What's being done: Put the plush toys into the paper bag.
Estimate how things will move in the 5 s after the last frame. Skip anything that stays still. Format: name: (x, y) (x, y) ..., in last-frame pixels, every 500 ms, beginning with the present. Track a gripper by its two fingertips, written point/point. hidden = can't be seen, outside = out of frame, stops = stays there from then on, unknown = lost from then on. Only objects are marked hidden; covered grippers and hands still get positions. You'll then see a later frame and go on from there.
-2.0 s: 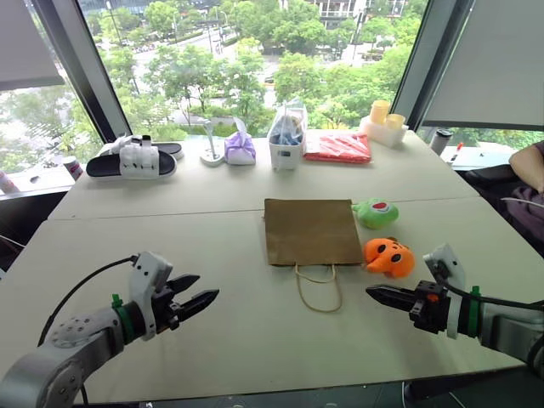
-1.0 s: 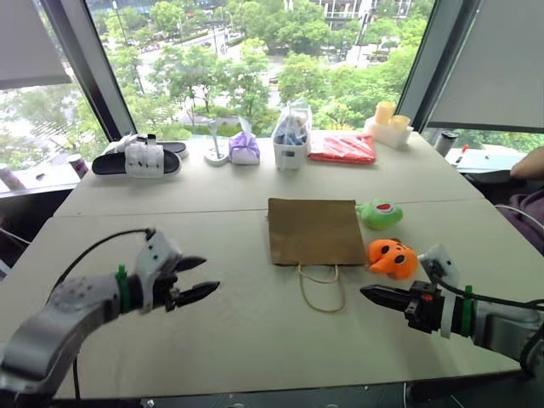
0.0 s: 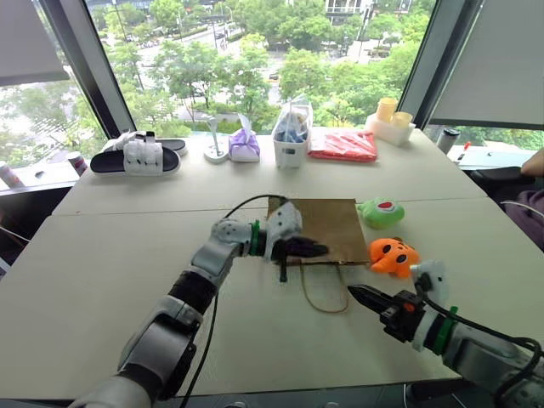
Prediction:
brown paper bag: (317, 231) (313, 231) (309, 229) (303, 224) (297, 227) (294, 227) (295, 226) (296, 226) (294, 227) stops
orange plush toy: (394, 258) (389, 255) (384, 253) (380, 252) (381, 252) (381, 251) (381, 249) (381, 247) (315, 233) (300, 240) (294, 237)
green plush toy: (382, 213) (376, 212) (372, 210) stops
left gripper: (327, 247)/(329, 252) (315, 214)/(316, 217) (312, 186)/(313, 188) (315, 160)/(317, 162) (305, 165)/(307, 167) (299, 176)/(300, 179) (298, 177)/(299, 180) (298, 178)/(298, 181) (309, 168)/(311, 171) (309, 166)/(311, 168) (298, 170)/(299, 173)
right gripper: (347, 288)/(348, 286) (311, 259)/(313, 256) (293, 243)/(295, 240) (291, 237)/(293, 235) (297, 233)/(301, 231) (320, 229)/(328, 226) (344, 237)/(354, 231) (367, 245)/(380, 237) (306, 233)/(316, 225) (287, 235)/(299, 226) (357, 213)/(381, 201)

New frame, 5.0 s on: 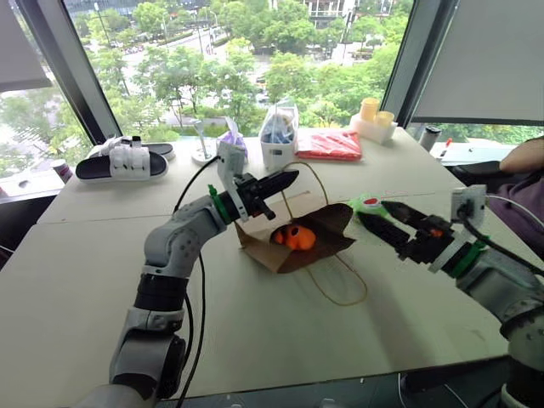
brown paper bag: (294, 231) (294, 231) (294, 231) (293, 230) (287, 227) (280, 226) (277, 223) (278, 223) (279, 225) (292, 227) (313, 231)
orange plush toy: (294, 237) (294, 237) (291, 234) (291, 233) (287, 228) (285, 221) (284, 219) (285, 220) (285, 221) (284, 222) hidden
green plush toy: (369, 210) (370, 210) (372, 209) (377, 210) (328, 236) (303, 221) (302, 220) (303, 225) (303, 228) (304, 225) (307, 225)
left gripper: (298, 170)/(299, 173) (293, 173)/(295, 175) (293, 172)/(295, 175) (295, 168)/(297, 170) (297, 152)/(298, 155) (298, 139)/(299, 141) (291, 135)/(293, 137) (290, 135)/(291, 138) (290, 136)/(292, 139) (285, 137)/(286, 140) (285, 146)/(287, 148)
right gripper: (357, 213)/(381, 201) (354, 201)/(379, 189) (359, 208)/(377, 193) (368, 210)/(380, 200) (322, 240)/(336, 229) (292, 228)/(311, 213) (325, 228)/(351, 217) (368, 244)/(387, 243) (353, 259)/(356, 258) (366, 222)/(369, 221) (378, 177)/(381, 176)

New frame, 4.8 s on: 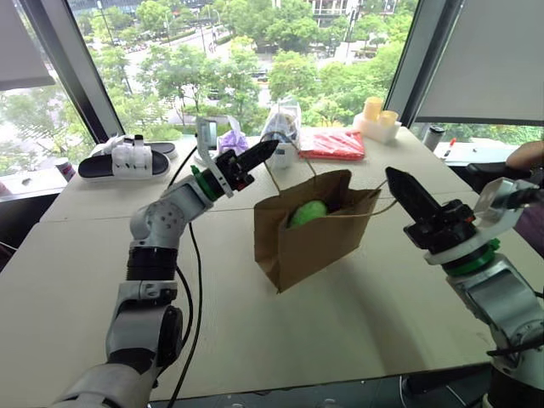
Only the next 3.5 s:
brown paper bag: (313, 229) (314, 235) (313, 235) (316, 236) (317, 237) (320, 241) (322, 233) (323, 226)
green plush toy: (309, 219) (305, 234) (304, 234) (306, 235) hidden hidden hidden hidden
left gripper: (277, 139)/(279, 142) (297, 155)/(298, 157) (260, 183)/(268, 188) (245, 206)/(257, 216) (269, 219)/(277, 226) (291, 230)/(295, 234) (294, 219)/(298, 234) (292, 205)/(296, 229)
right gripper: (385, 168)/(388, 167) (368, 191)/(371, 190) (345, 226)/(348, 225) (311, 254)/(314, 252) (300, 260)/(303, 257) (296, 275)/(298, 272) (314, 290)/(316, 288) (329, 295)/(332, 292)

